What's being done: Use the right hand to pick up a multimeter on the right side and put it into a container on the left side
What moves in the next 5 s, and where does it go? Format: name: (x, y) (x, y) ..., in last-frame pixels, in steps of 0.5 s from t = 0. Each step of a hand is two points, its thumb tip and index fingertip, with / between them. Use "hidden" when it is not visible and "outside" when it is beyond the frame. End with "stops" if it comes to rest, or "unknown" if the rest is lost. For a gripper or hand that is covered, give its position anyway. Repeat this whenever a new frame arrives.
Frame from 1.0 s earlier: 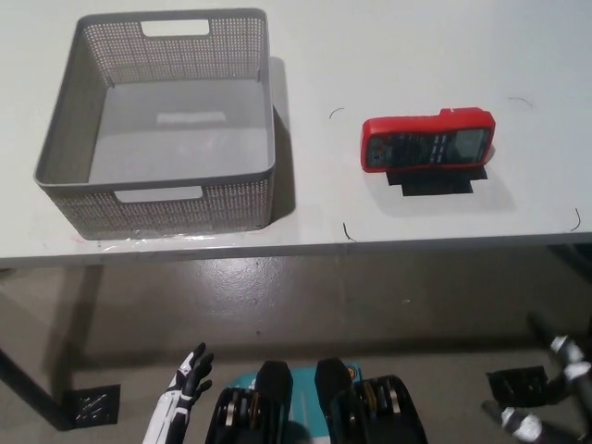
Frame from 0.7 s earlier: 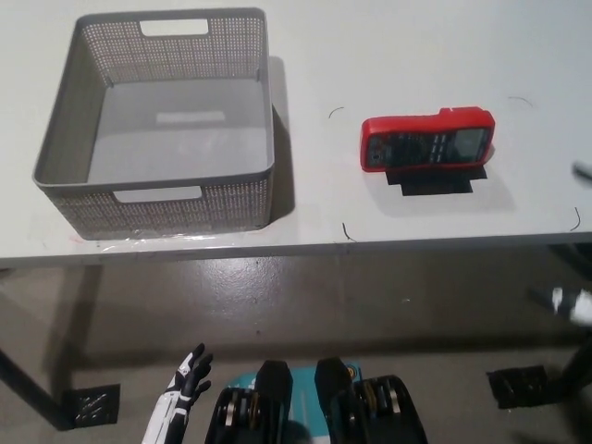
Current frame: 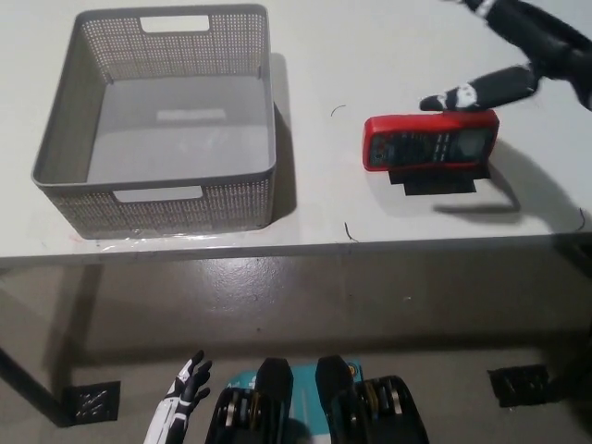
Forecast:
red multimeter: (431, 139) (431, 139) (431, 139) (431, 139) (431, 139) (431, 139) (431, 139) (429, 133) (432, 120) (429, 75) (376, 37)
left robot hand: (209, 390)/(202, 352) (209, 402)/(203, 363) (212, 403)/(207, 364) (217, 403)/(213, 364) (220, 402)/(217, 363) (223, 401)/(221, 363) (238, 406)/(236, 369) (243, 402)/(243, 365) (245, 398)/(244, 361) (246, 402)/(244, 366) (246, 410)/(243, 375)
right robot hand: (421, 105)/(441, 0) (430, 112)/(432, 42) (484, 107)/(490, 41) (471, 109)/(479, 43) (445, 126)/(455, 62) (435, 151)/(442, 90) (435, 163)/(440, 104) (447, 154)/(444, 105) (447, 143)/(450, 95) (437, 94)/(445, 51) (376, 44)/(384, 6)

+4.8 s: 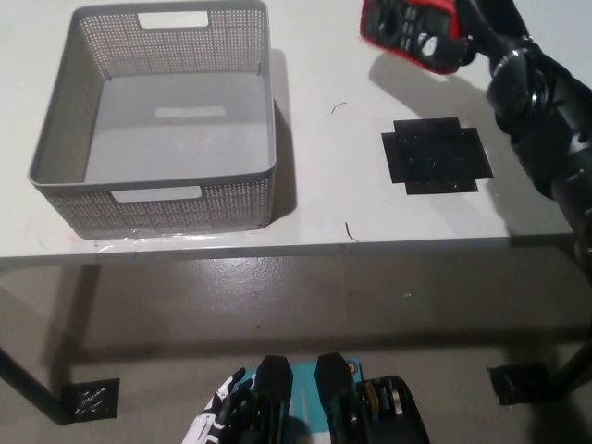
red multimeter: (418, 28) (314, 52) (290, 35) (236, 5) (209, 30) (200, 68) (202, 97) (201, 120) (186, 117) stops
left robot hand: (246, 405)/(244, 369) (245, 418)/(241, 383) (240, 432)/(237, 397) (243, 441)/(238, 407) (246, 442)/(240, 412) (249, 442)/(242, 416) (253, 442)/(249, 414) (258, 442)/(254, 409) (259, 435)/(258, 401) (257, 434)/(255, 400) (229, 409)/(227, 371)
right robot hand: (418, 39)/(429, 0) (313, 51)/(316, 14) (283, 25)/(291, 0) (233, 0)/(246, 0) (200, 6)/(216, 0) (186, 36)/(202, 2) (218, 66)/(233, 5) (243, 90)/(258, 8) outside (437, 168)/(473, 71) (514, 401)/(561, 314)

